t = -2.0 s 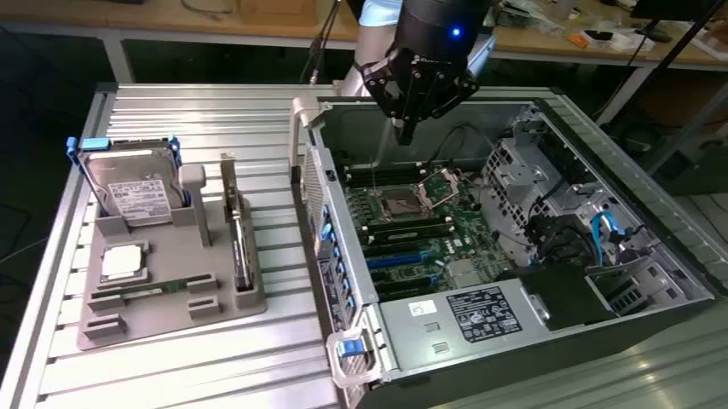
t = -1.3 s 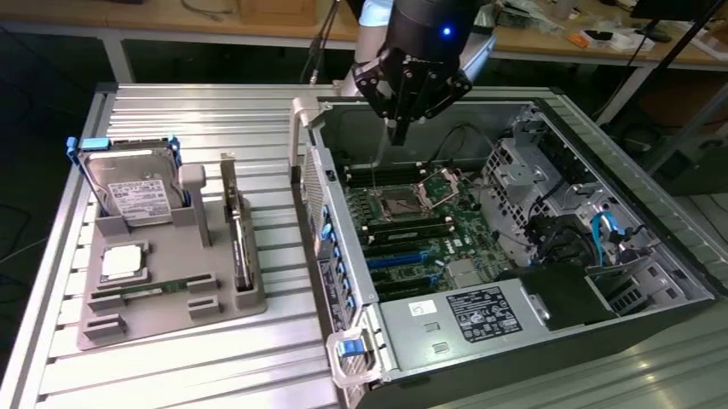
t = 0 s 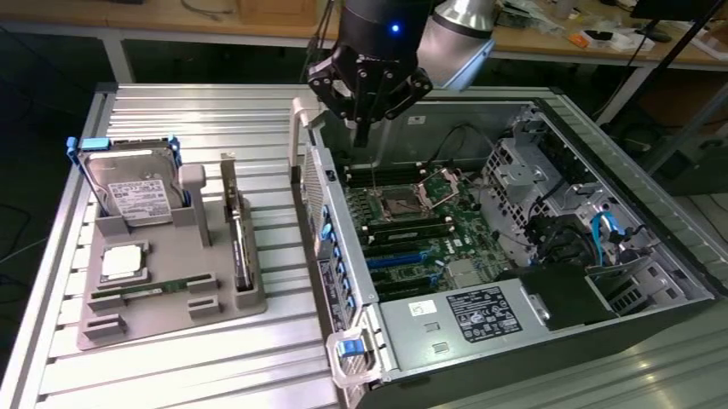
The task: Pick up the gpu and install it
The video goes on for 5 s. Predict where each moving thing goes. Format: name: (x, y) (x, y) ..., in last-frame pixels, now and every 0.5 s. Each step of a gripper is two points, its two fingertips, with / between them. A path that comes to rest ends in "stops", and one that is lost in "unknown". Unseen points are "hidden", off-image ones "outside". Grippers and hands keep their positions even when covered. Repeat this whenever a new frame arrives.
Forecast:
gripper: (358, 140)/(358, 140) (344, 141)/(344, 141) (330, 142)/(330, 142) (316, 143)/(315, 143) (302, 144)/(301, 144) (287, 144)/(287, 144) (273, 145)/(273, 145) (259, 146)/(258, 146) (244, 147)/(243, 147) (229, 148)/(229, 148) (222, 148)/(221, 148)

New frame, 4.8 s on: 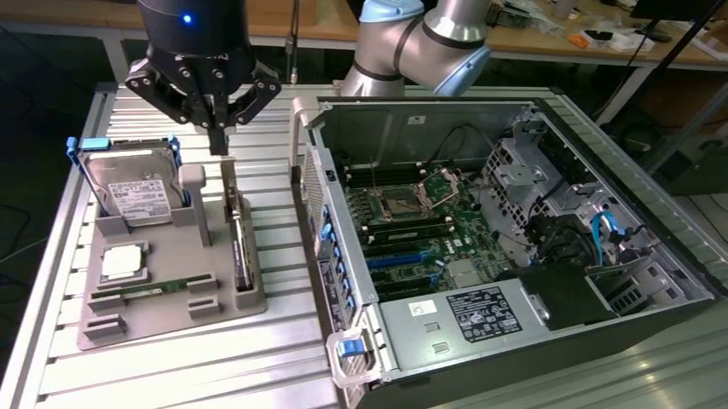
gripper: (222, 148)/(222, 148) (222, 148)/(221, 148) (222, 148)/(221, 148) (222, 148)/(221, 148) (230, 148)/(212, 149) (245, 147)/(196, 148) (253, 144)/(186, 147) (254, 147)/(186, 149) (254, 153)/(187, 156) (255, 160)/(189, 163) (255, 166)/(191, 169)

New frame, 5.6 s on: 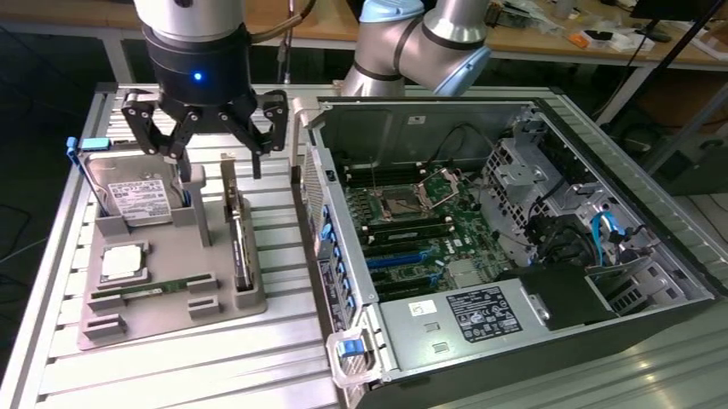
gripper: (255, 173)/(192, 176) (256, 178)/(194, 182) (256, 184)/(195, 187) (257, 189)/(197, 193) (257, 195)/(198, 198) (257, 199)/(199, 203) (258, 204)/(201, 208) (258, 209)/(202, 214) (259, 216)/(203, 220) (259, 223)/(204, 228) (260, 229)/(206, 234)

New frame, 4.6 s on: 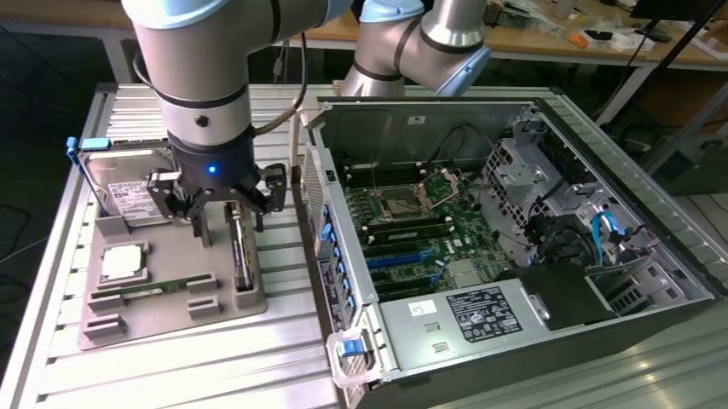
gripper: (259, 225)/(205, 229) (260, 230)/(206, 234) (259, 230)/(206, 238) (259, 231)/(206, 240) (259, 231)/(206, 240) (259, 231)/(207, 240) (251, 234)/(216, 240) (243, 236)/(224, 240) stops

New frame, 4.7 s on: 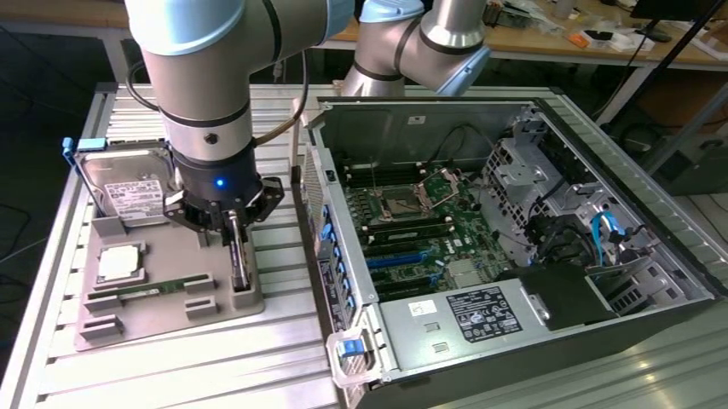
graphics card: (233, 228) (233, 226) (233, 223) (232, 220) (230, 216) (229, 212) (228, 207) (227, 202) (226, 196) (225, 189) (223, 181)
gripper: (241, 237)/(227, 239) (240, 235)/(227, 238) (240, 232)/(226, 234) (239, 228)/(225, 231) (239, 225)/(225, 227) (238, 219)/(224, 222) (237, 213)/(223, 216) (236, 207)/(221, 209) (235, 200)/(220, 202) (234, 193)/(219, 195) (234, 186)/(217, 188)

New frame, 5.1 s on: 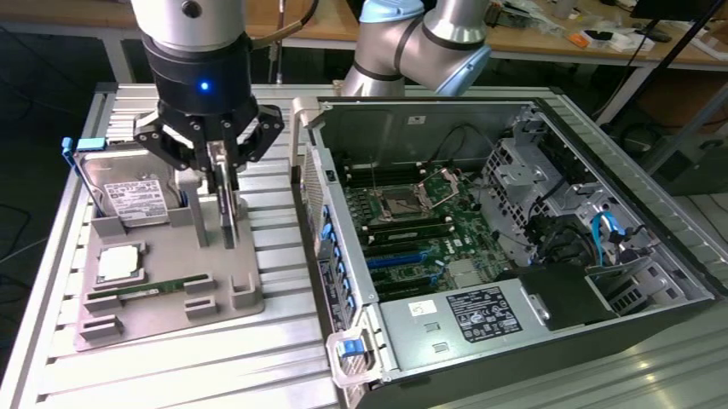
graphics card: (223, 180) (222, 170) (220, 159) (218, 146) (221, 135) (229, 128) (237, 121) (250, 117) (271, 116) (291, 115) (307, 115)
gripper: (233, 184)/(217, 186) (232, 174)/(215, 176) (230, 160)/(213, 162) (228, 145)/(210, 147) (225, 127)/(206, 129) (228, 118)/(209, 120) (242, 115)/(223, 117) (259, 115)/(241, 116) (277, 114)/(259, 116) (296, 114)/(279, 115) (313, 113)/(296, 114)

